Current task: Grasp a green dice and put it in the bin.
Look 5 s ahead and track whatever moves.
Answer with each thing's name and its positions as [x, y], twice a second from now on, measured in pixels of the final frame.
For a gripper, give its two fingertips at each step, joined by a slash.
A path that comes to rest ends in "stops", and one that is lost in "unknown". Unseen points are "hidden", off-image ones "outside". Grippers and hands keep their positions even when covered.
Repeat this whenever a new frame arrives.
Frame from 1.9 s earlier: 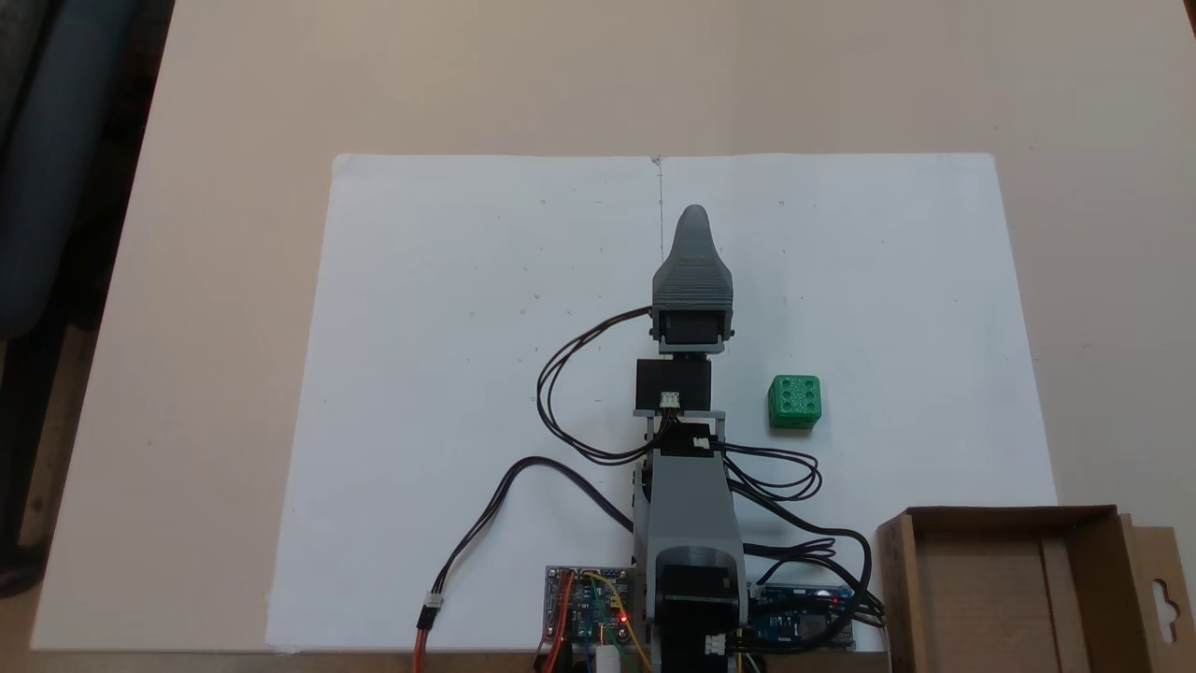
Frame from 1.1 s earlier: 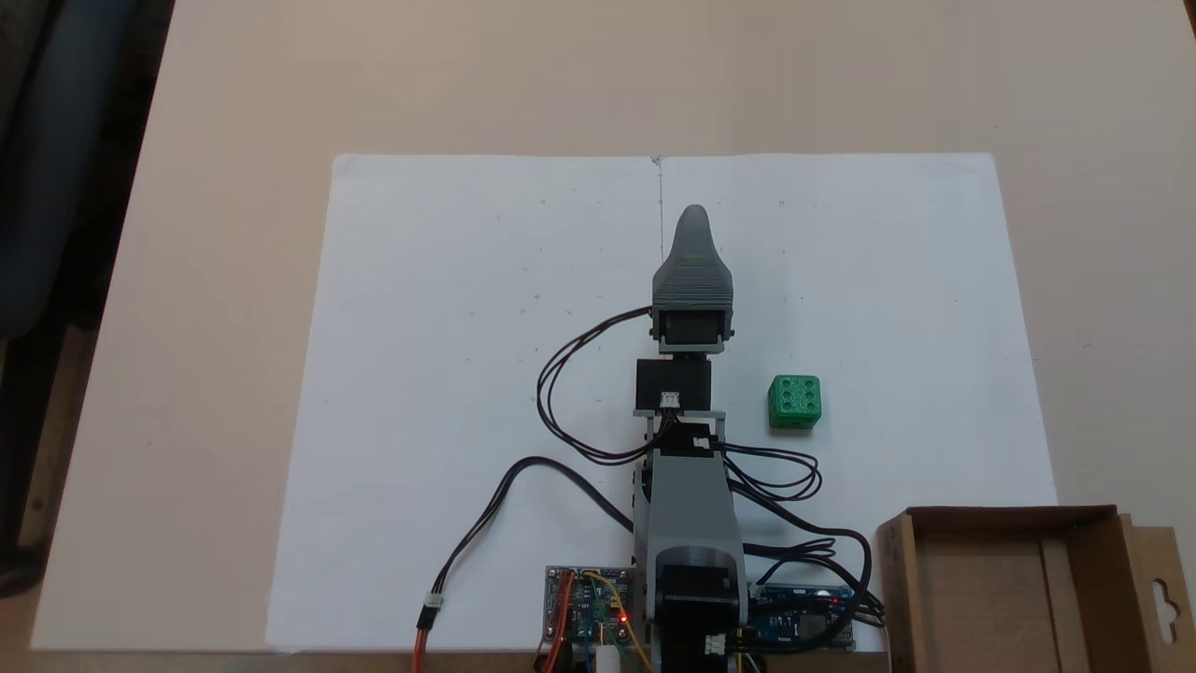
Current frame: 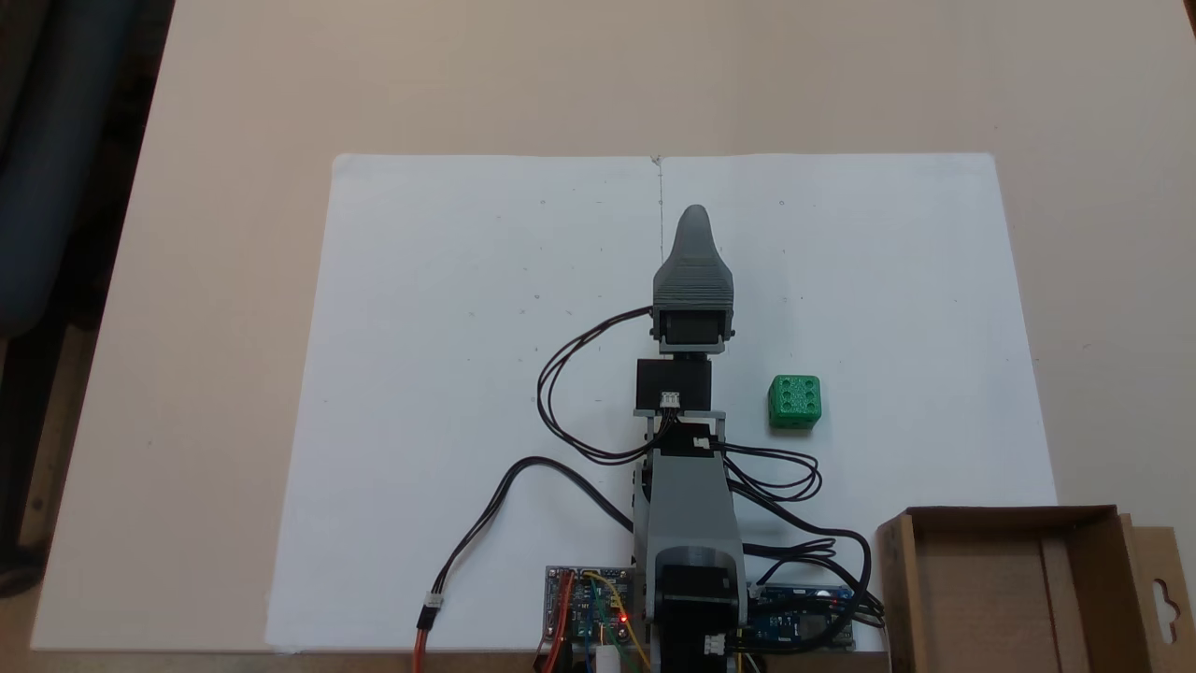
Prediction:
gripper: [692, 221]/[685, 220] [692, 161]/[688, 184] [705, 148]/[700, 206] [695, 215]/[691, 284] [687, 253]/[686, 328] [684, 243]/[696, 319] [726, 251]/[731, 325] [797, 252]/[792, 323] [858, 275]/[840, 345] [804, 298]/[796, 368] [810, 278]/[808, 350]

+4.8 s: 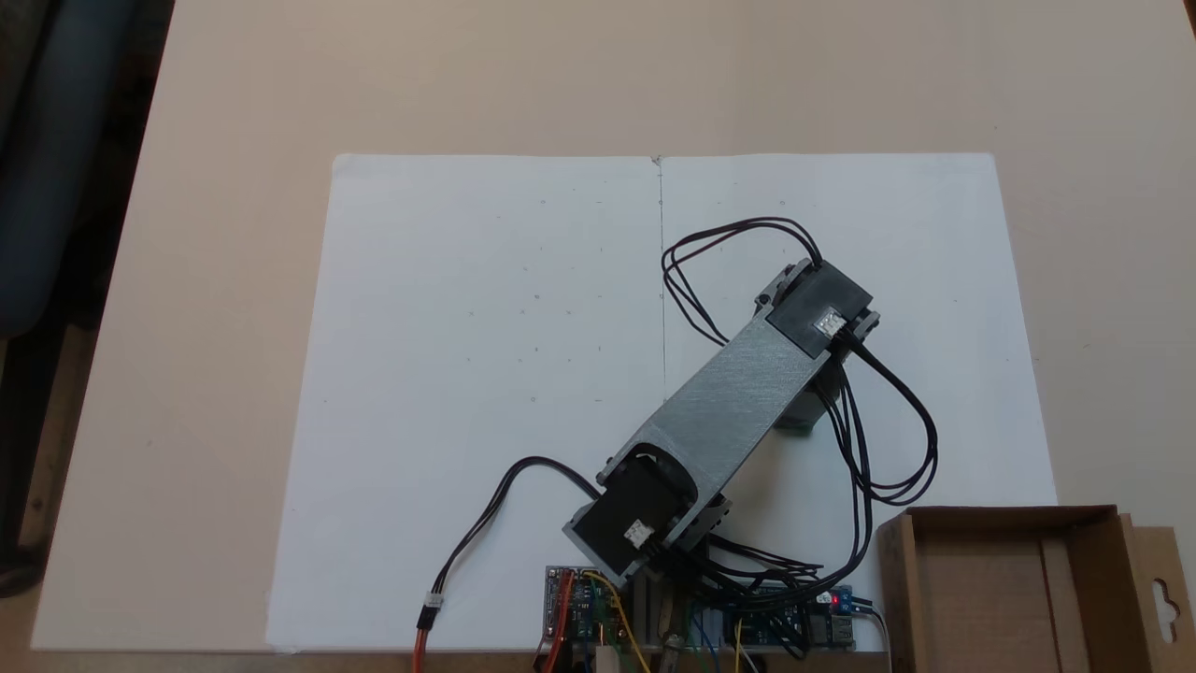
gripper: [804, 282]/[800, 355] [808, 303]/[811, 376] [794, 312]/[800, 385] [809, 303]/[819, 375] [807, 317]/[816, 387] [798, 323]/[808, 390] [803, 321]/[812, 387] [807, 320]/[814, 386] [811, 323]/[813, 387] [805, 330]/[806, 394] [814, 322]/[816, 386]

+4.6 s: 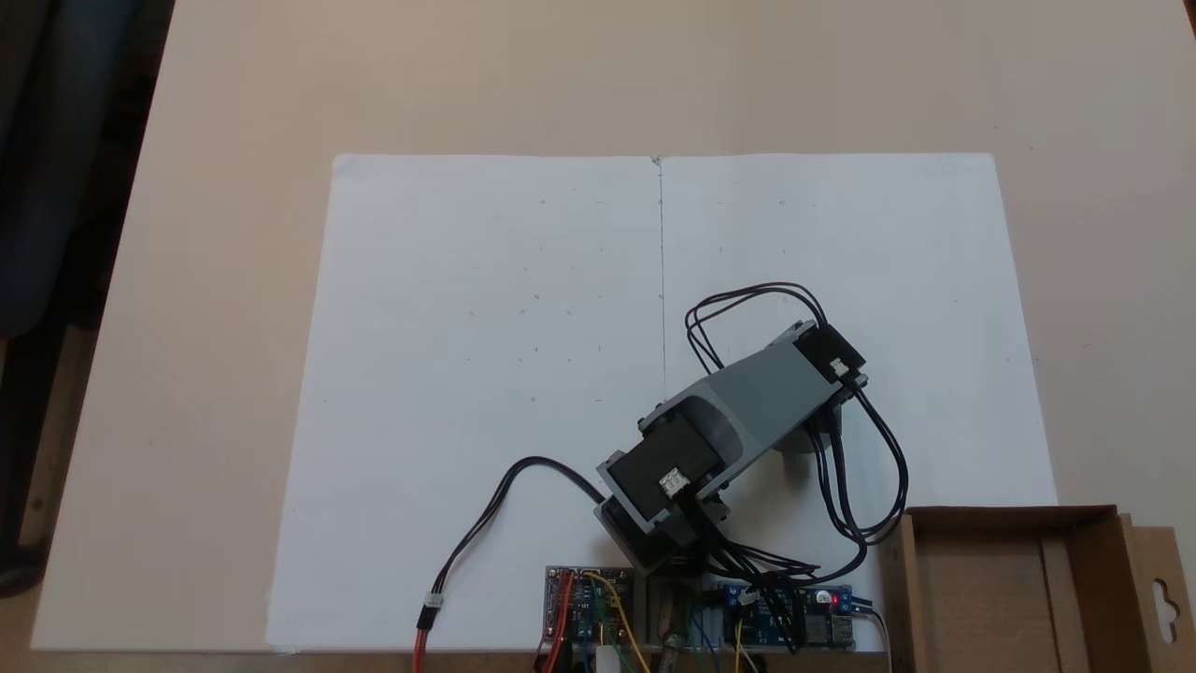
gripper: [808, 327]/[810, 391] [813, 324]/[815, 387] [813, 331]/[814, 387] [813, 345]/[813, 391] [813, 359]/[813, 391] [859, 283]/[858, 317] [910, 269]/[895, 305] [1181, 450]/[1136, 470] [1164, 585]/[1111, 585] outside/[1167, 451] [963, 46]/[909, 123]

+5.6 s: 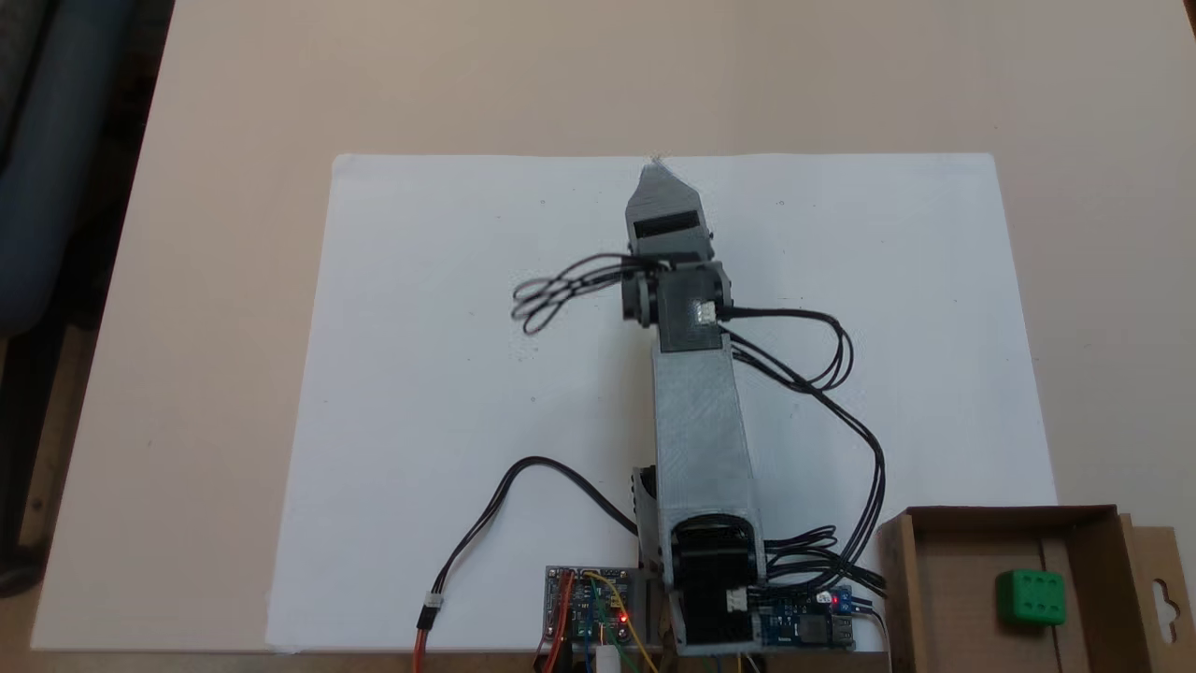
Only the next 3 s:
gripper: [631, 141]/[644, 209] [660, 139]/[666, 197] [665, 163]/[670, 210] [667, 197]/[671, 229] [676, 211]/[675, 225] stops

